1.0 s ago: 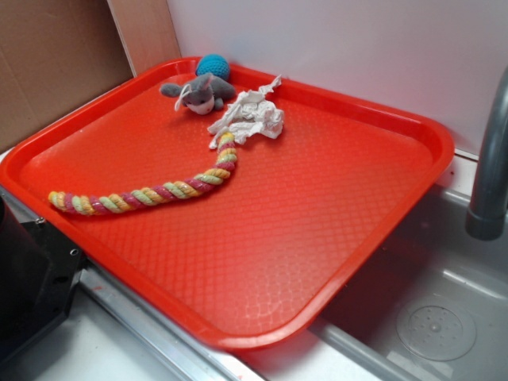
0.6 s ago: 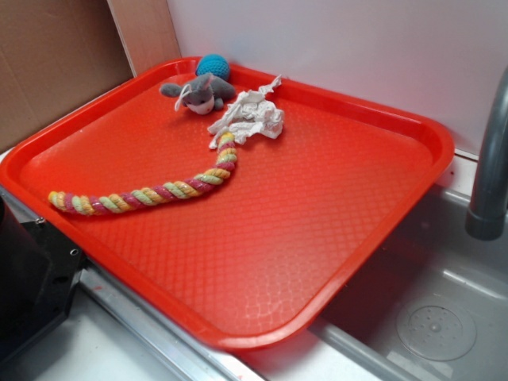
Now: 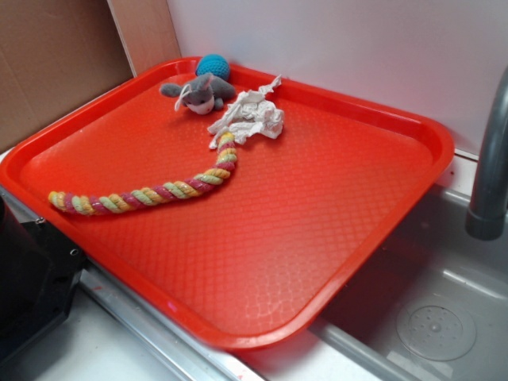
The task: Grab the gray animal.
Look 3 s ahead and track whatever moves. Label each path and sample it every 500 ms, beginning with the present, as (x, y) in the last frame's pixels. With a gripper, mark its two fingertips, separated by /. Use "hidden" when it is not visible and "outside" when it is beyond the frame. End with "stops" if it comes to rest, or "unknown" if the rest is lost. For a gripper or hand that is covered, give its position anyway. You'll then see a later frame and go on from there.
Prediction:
gray plush animal: (199, 93) (199, 93) (199, 93) (193, 92) (190, 94) (164, 64) (138, 33)
blue crocheted ball: (213, 70) (213, 70) (213, 70) (213, 70) (205, 67) (192, 66) (178, 65)
robot's right gripper: outside (94, 20)/(159, 12) (142, 62)/(200, 57) (162, 87)/(214, 83) (169, 103)/(219, 100) (174, 92)/(209, 91) (146, 37)/(180, 40)

